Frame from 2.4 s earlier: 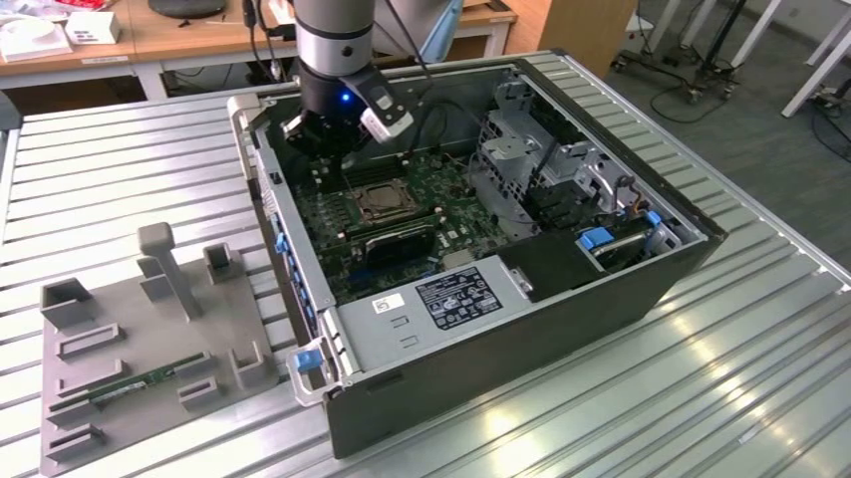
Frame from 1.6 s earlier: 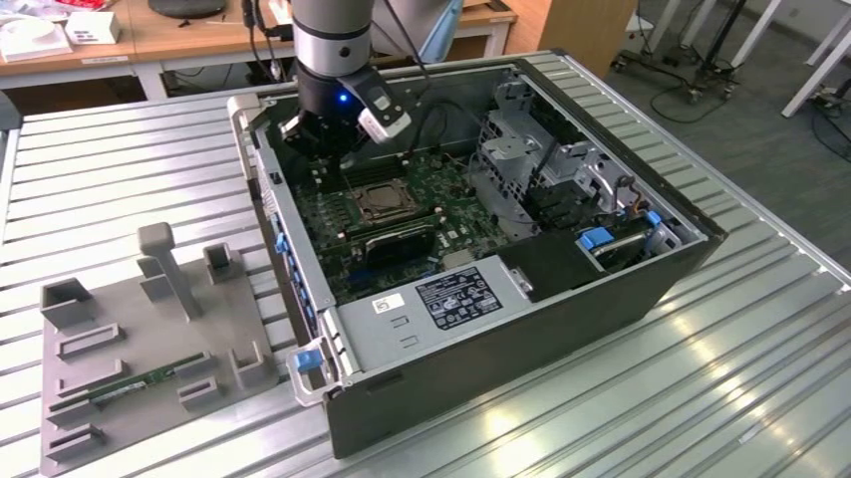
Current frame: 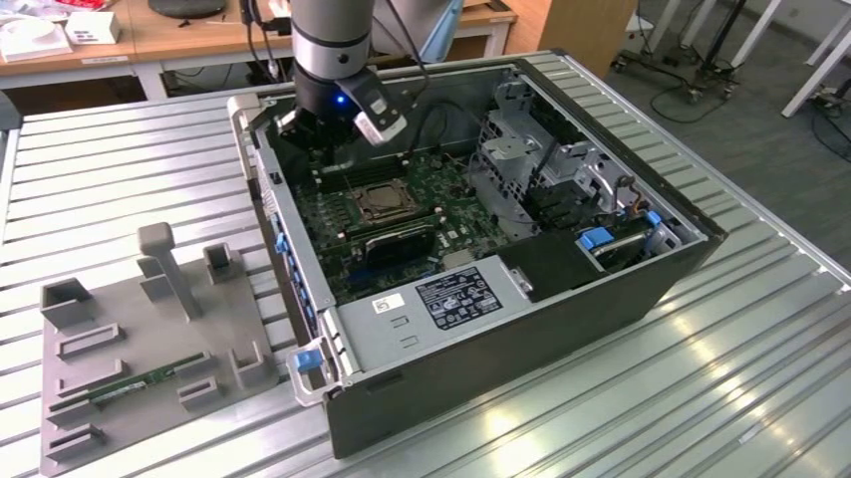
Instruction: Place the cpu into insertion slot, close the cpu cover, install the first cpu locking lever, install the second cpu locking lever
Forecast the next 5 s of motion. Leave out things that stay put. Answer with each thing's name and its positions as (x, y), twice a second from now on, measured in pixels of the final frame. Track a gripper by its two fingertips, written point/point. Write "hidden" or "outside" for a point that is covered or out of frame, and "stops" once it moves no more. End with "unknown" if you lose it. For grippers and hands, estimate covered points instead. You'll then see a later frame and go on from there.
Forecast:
metal cpu locking lever: (343, 174) (343, 174) (343, 174) (344, 173) (346, 171) (349, 168) (360, 169) (371, 171) stops
gripper: (329, 163)/(328, 164) (328, 161)/(327, 161) (328, 161)/(328, 161) (330, 161)/(330, 161) (334, 159)/(334, 159) (341, 157)/(340, 157) (349, 153)/(349, 153) (350, 152)/(349, 152) (353, 152)/(352, 152) (358, 154)/(358, 154) (360, 160)/(360, 160)

